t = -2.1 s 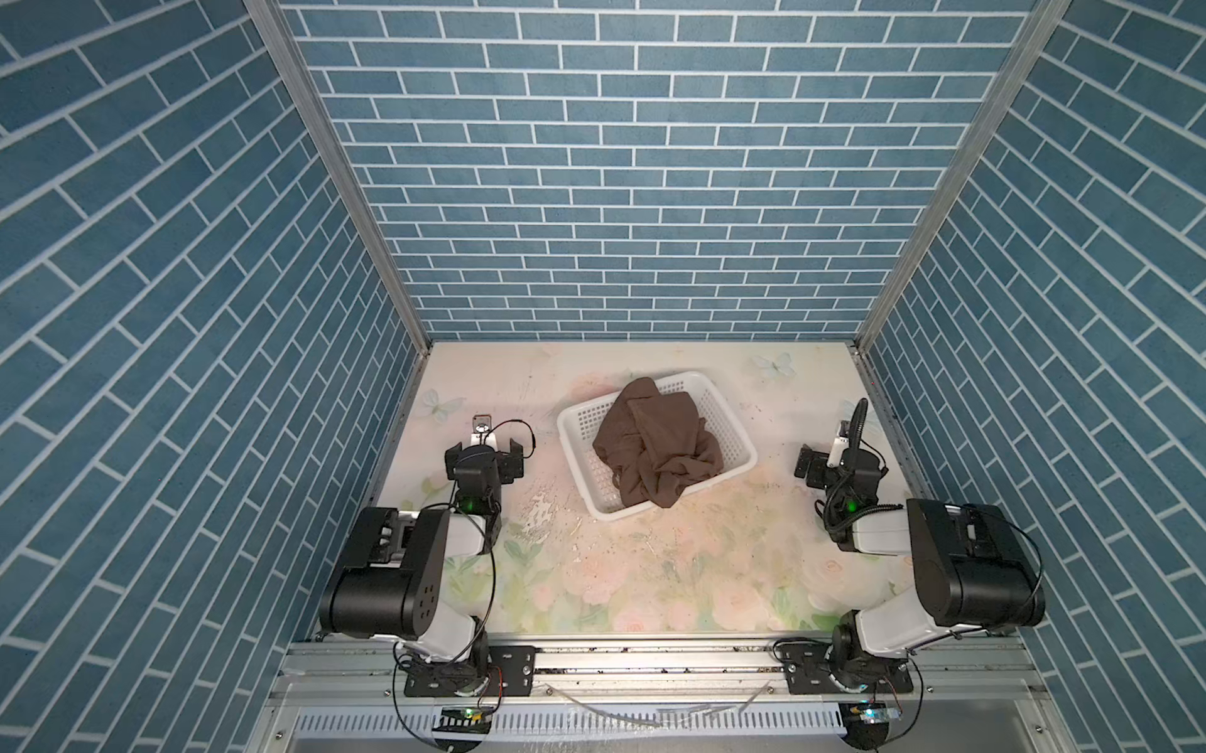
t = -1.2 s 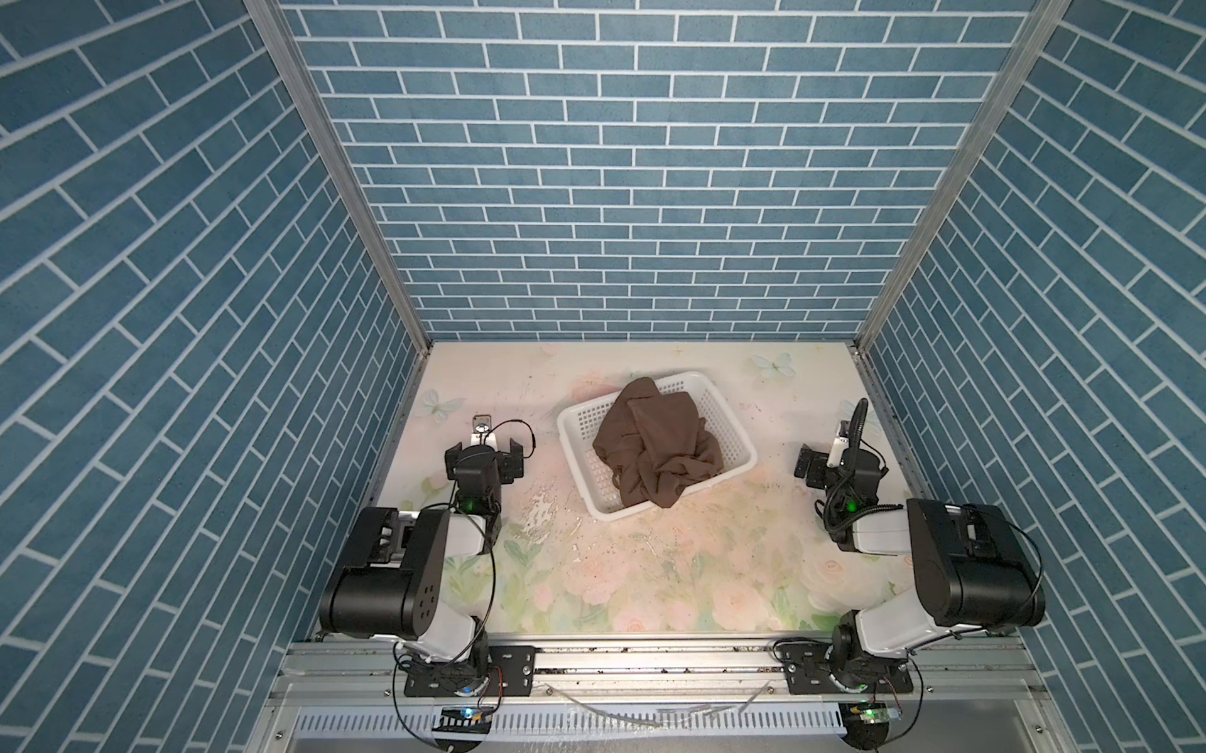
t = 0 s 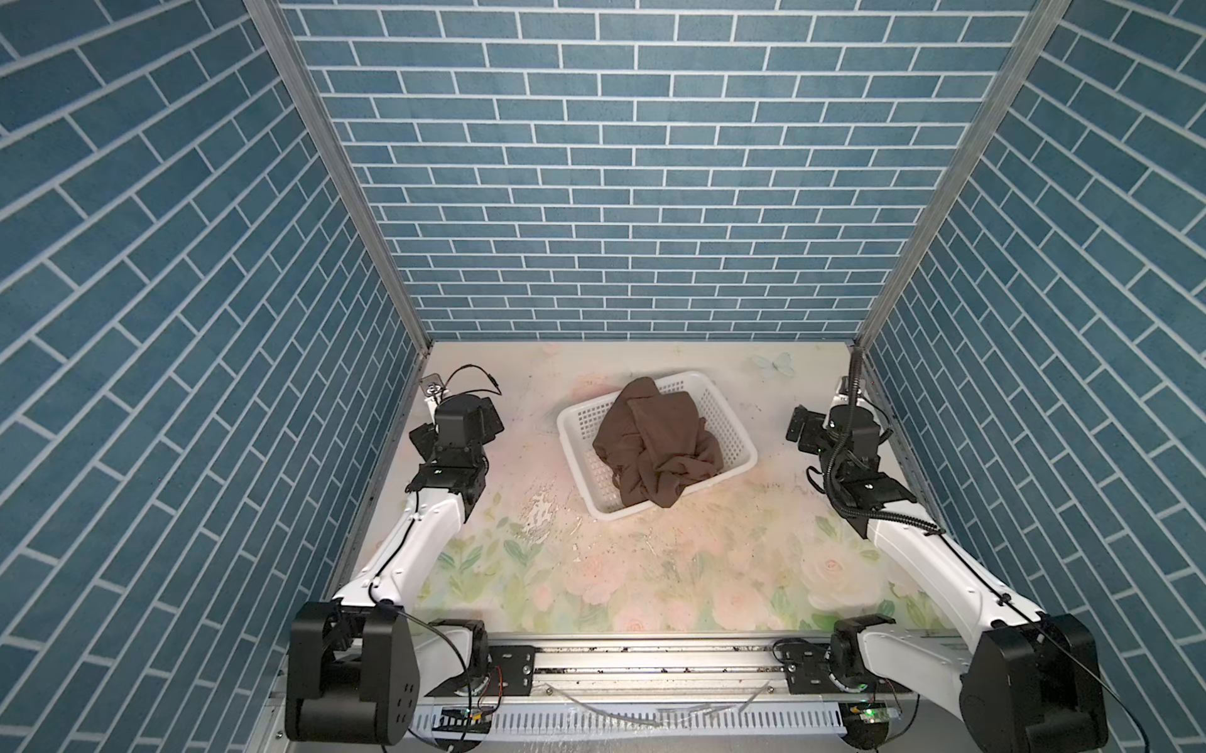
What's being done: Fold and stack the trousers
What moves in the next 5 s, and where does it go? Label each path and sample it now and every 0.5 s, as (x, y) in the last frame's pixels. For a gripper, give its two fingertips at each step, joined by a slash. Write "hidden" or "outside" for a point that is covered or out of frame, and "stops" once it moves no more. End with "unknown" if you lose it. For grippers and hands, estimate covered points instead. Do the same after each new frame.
brown trousers: (656, 444) (656, 444) (656, 442) (683, 416) (727, 367) (667, 373) (593, 462) (589, 475) (586, 486) stops
white plastic basket: (658, 442) (658, 442) (659, 439) (692, 427) (756, 415) (772, 409) (776, 405) (774, 406) (771, 407) (766, 407) (760, 408)
robot's left gripper: (432, 424)/(479, 403) (484, 442)/(517, 427) (554, 457)/(581, 449) (616, 456)/(633, 453) (701, 446)/(723, 446) (652, 419)/(690, 419) (483, 472)/(529, 452) (514, 450)/(560, 440) (555, 414)/(591, 403) (537, 463)/(578, 447) (497, 513)/(543, 491)
robot's right gripper: (800, 408)/(850, 420) (694, 425)/(740, 420) (638, 446)/(677, 436) (674, 414)/(676, 413) (725, 330)/(728, 330) (677, 340)/(680, 339) (608, 439)/(643, 423) (690, 425)/(698, 424) (682, 396)/(689, 395) (690, 420)/(723, 417) (671, 456)/(705, 445)

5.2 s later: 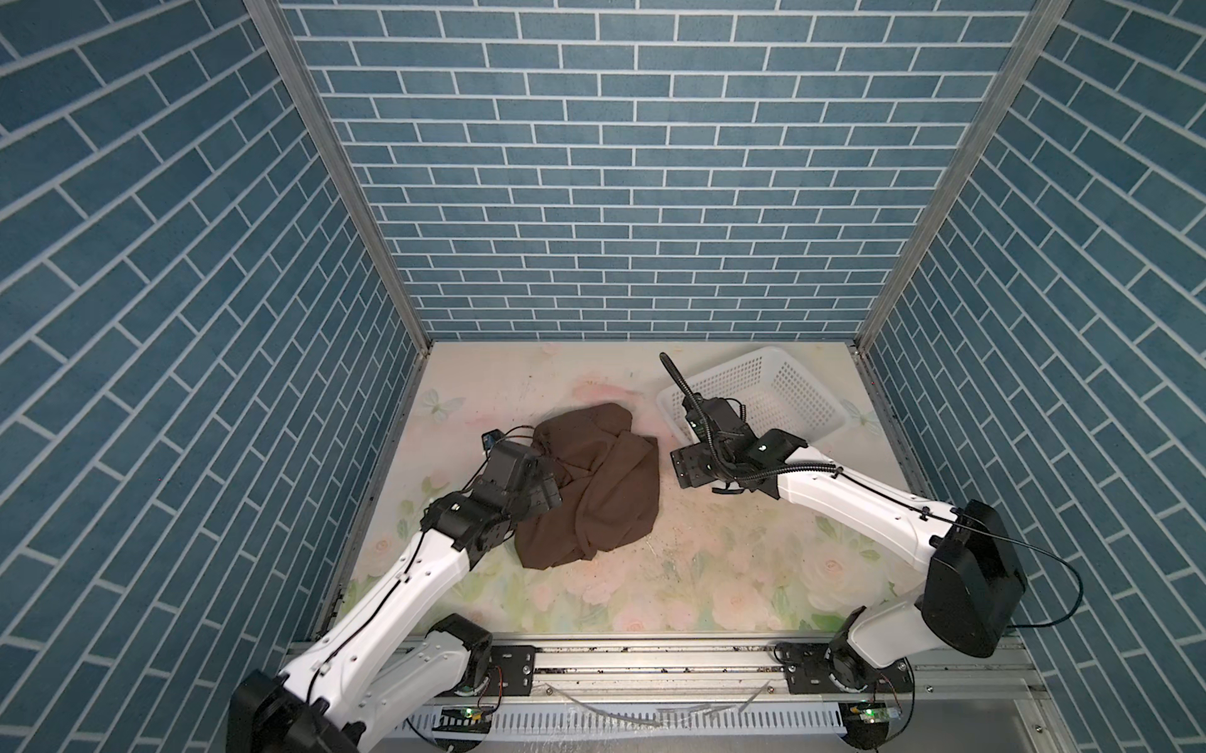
brown trousers: (586, 486) (586, 486) (586, 486) (594, 485) (623, 482) (659, 478) (657, 478) (635, 476) (601, 471) (567, 467) (566, 468)
white plastic basket: (757, 409) (782, 401) (806, 392) (808, 388) (805, 386) (805, 386) (805, 386) (805, 384) (806, 381) stops
robot's left gripper: (508, 499)/(553, 483) (543, 468)/(585, 461) (536, 464)/(579, 459) (529, 469)/(573, 464) (610, 469)/(612, 469) (616, 424)/(650, 423) (599, 440)/(629, 433) (613, 405)/(614, 404) (517, 360)/(519, 359) (510, 381)/(512, 381) (499, 383)/(501, 383)
robot's right gripper: (675, 463)/(711, 452) (698, 459)/(714, 456) (719, 397)/(729, 396) (710, 388)/(741, 383) (727, 413)/(763, 407) (704, 446)/(739, 441) (694, 477)/(727, 474) (699, 476)/(731, 473) (746, 462)/(779, 465) (751, 427)/(782, 430) (768, 416)/(797, 421)

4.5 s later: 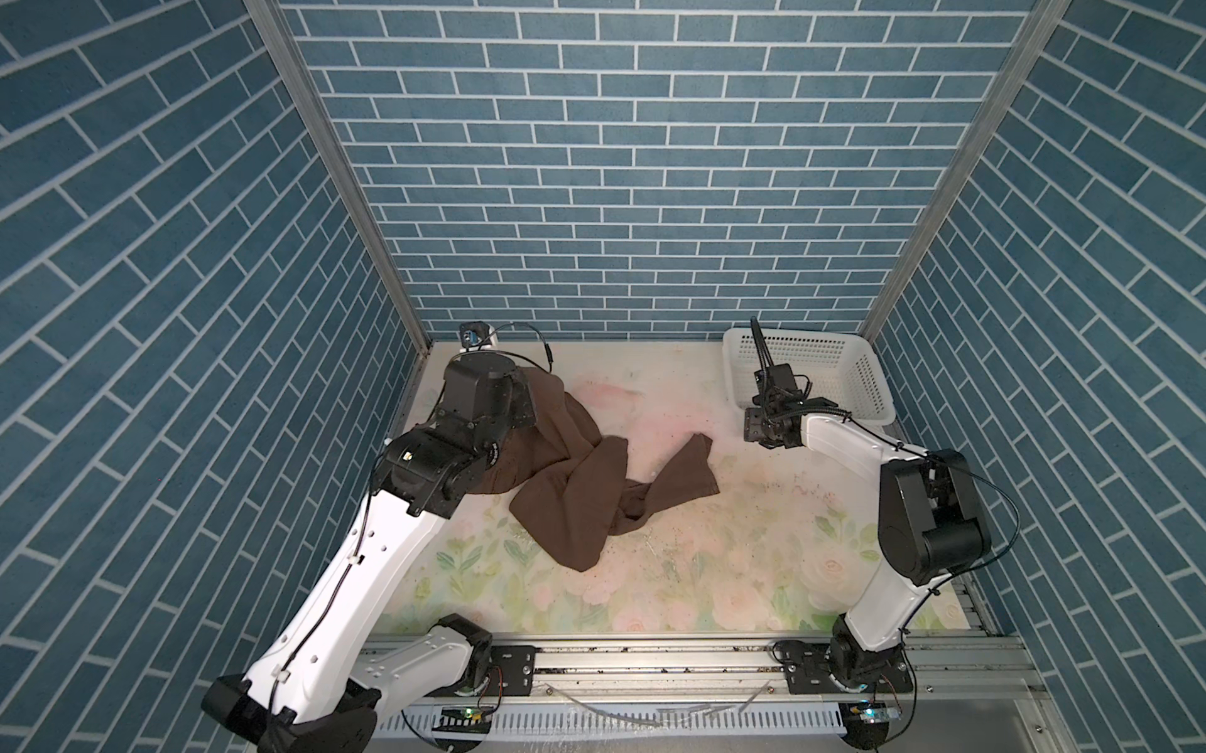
brown trousers: (567, 467) (566, 468) (564, 469) (540, 482) (524, 493) (559, 453) (618, 390) (567, 459) (565, 484) (574, 486) (580, 490)
robot's left gripper: (509, 382)/(511, 381) (499, 383)/(501, 382) (493, 382)/(495, 381) (461, 385)/(463, 385) (445, 385)/(447, 385) (447, 385)/(450, 385) (472, 378)/(474, 378) (464, 386)/(466, 386) (403, 394)/(406, 393) (406, 395)/(409, 395) (390, 401)/(393, 400)
robot's right gripper: (753, 426)/(784, 429) (768, 416)/(796, 420) (653, 448)/(684, 440) (540, 441)/(567, 428) (547, 475)/(569, 460) (519, 490)/(533, 478) (664, 319)/(665, 319) (671, 414)/(675, 411) (684, 467)/(713, 458) (665, 485)/(688, 484) (733, 472)/(733, 472)

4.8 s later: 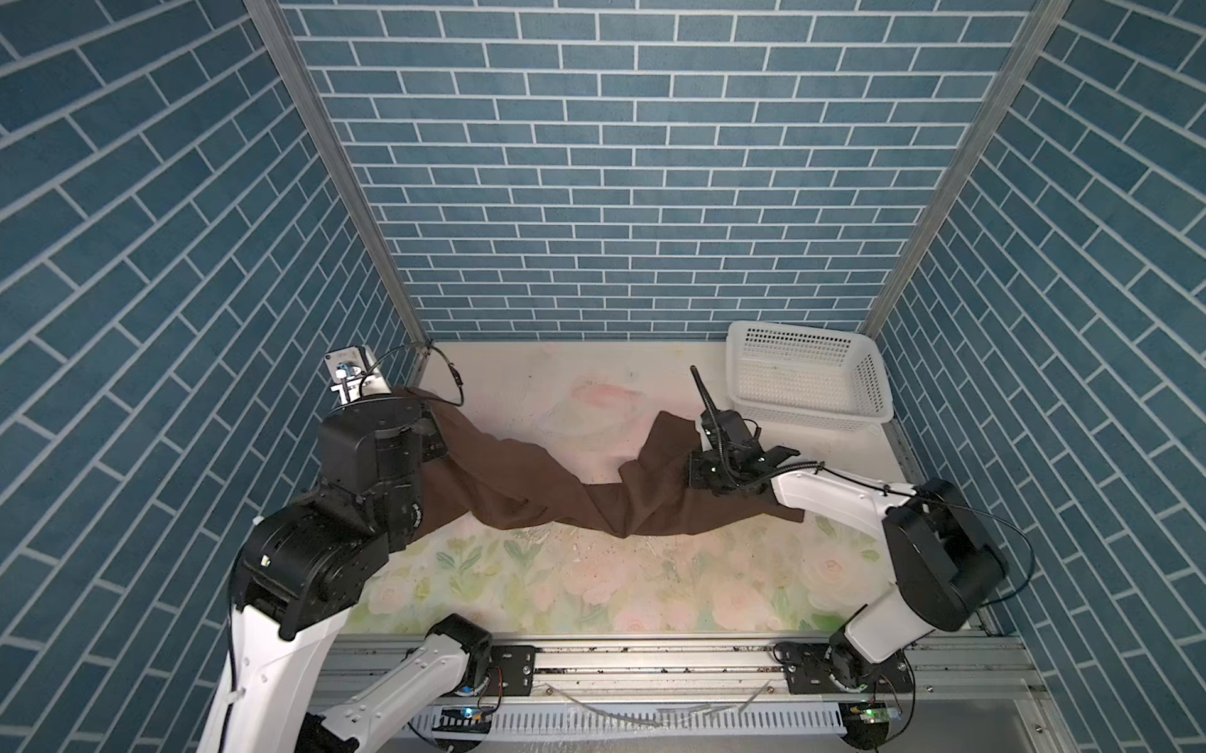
brown trousers: (575, 486) (588, 497) (597, 506) (595, 510) (594, 513) (597, 505) (600, 496) (603, 487) stops
robot's left gripper: (397, 399)/(400, 398) (394, 399)/(397, 398) (394, 394)/(397, 393) (407, 402)/(410, 401) (400, 415)/(403, 414) (388, 430)/(390, 429) (406, 425)/(408, 424) (436, 403)/(437, 403) (444, 370)/(466, 359) (506, 436)/(522, 430) (529, 455)/(536, 452)
robot's right gripper: (686, 470)/(686, 470) (809, 470)/(809, 470) (800, 451)/(836, 462) (768, 487)/(808, 502) (790, 505)/(791, 506) (908, 489)/(909, 490) (931, 494)/(931, 496) (909, 473)/(914, 480) (884, 442)/(905, 460) (841, 505)/(870, 527) (834, 504)/(856, 520)

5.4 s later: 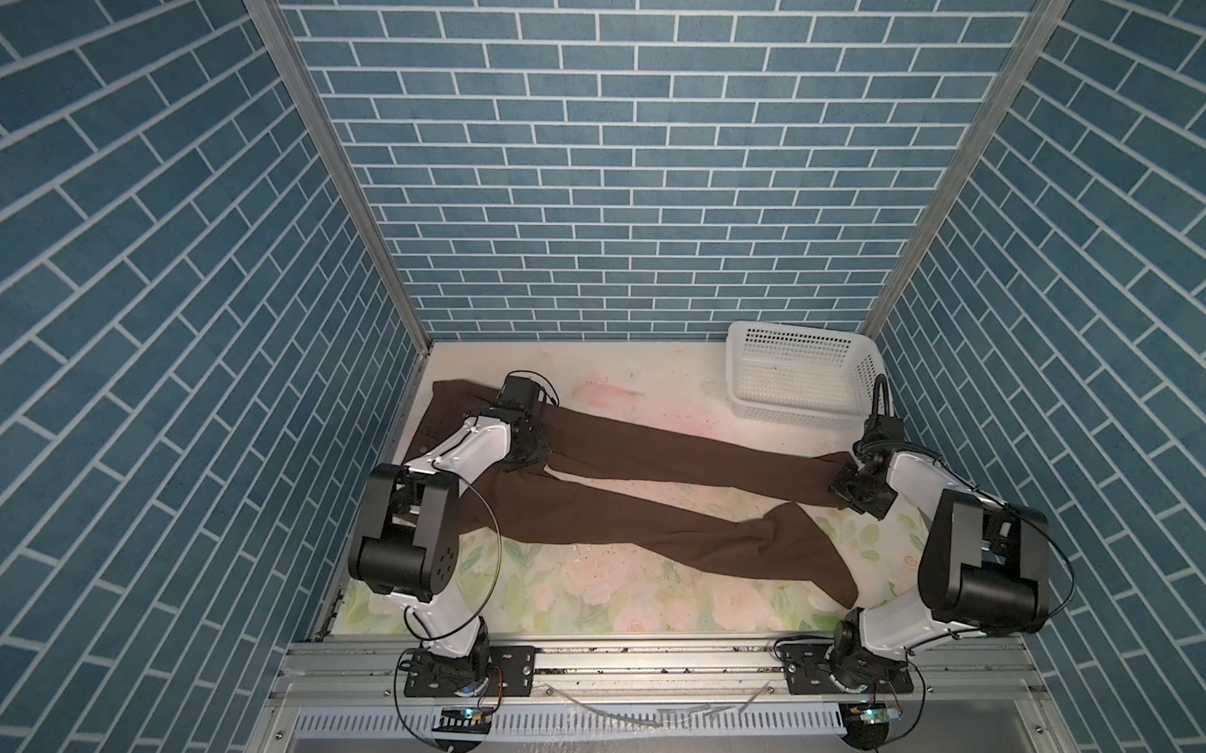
robot's left gripper: (534, 455)/(534, 455) (571, 461)/(572, 461) (559, 471)/(559, 471) (527, 467)/(527, 467) (564, 429)/(564, 429) (591, 425)/(591, 425) (591, 407)/(591, 407) (590, 386)/(590, 386) (564, 411)/(568, 410) (537, 417)/(553, 412) (514, 427)/(524, 422)
robot's right gripper: (847, 501)/(848, 501) (901, 443)/(902, 444) (913, 458)/(913, 459) (895, 454)/(907, 468) (857, 434)/(857, 434) (771, 477)/(771, 477) (786, 482)/(786, 482) (789, 466)/(789, 466) (799, 441)/(799, 441) (843, 493)/(843, 493) (838, 514)/(842, 517)

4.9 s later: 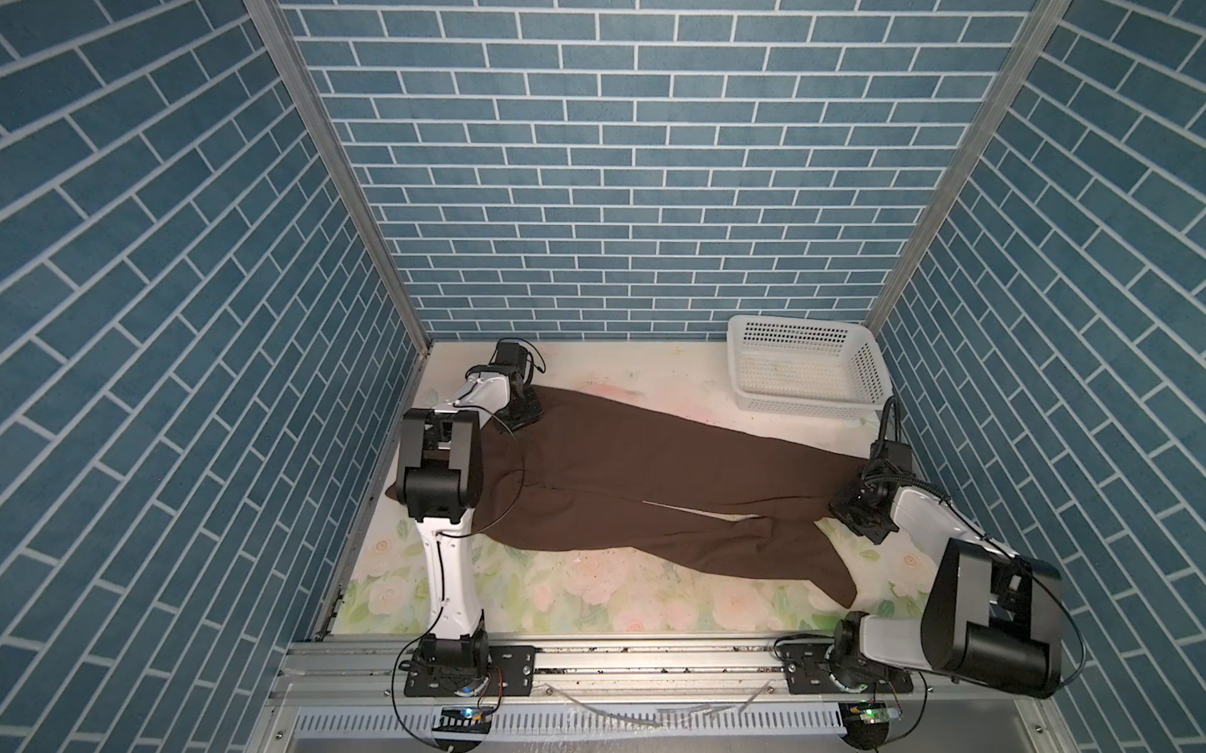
brown trousers: (612, 482) (597, 480) stops
robot's left gripper: (521, 425)/(532, 420) (480, 436)/(487, 431) (451, 460)/(455, 457) (467, 451)/(473, 444) (484, 445)/(492, 439) (484, 446)/(492, 440) (484, 451)/(494, 444) (479, 464)/(493, 452) (466, 515)/(491, 493) (457, 555)/(490, 523) (466, 542)/(467, 540)
robot's right gripper: (842, 516)/(845, 519) (828, 469)/(833, 474) (828, 461)/(836, 470) (828, 452)/(844, 468) (821, 446)/(837, 460) (830, 457)/(831, 457) (863, 480)/(872, 486) (816, 491)/(834, 503) (770, 506)/(790, 516) (776, 509)/(795, 518) (792, 493)/(792, 493)

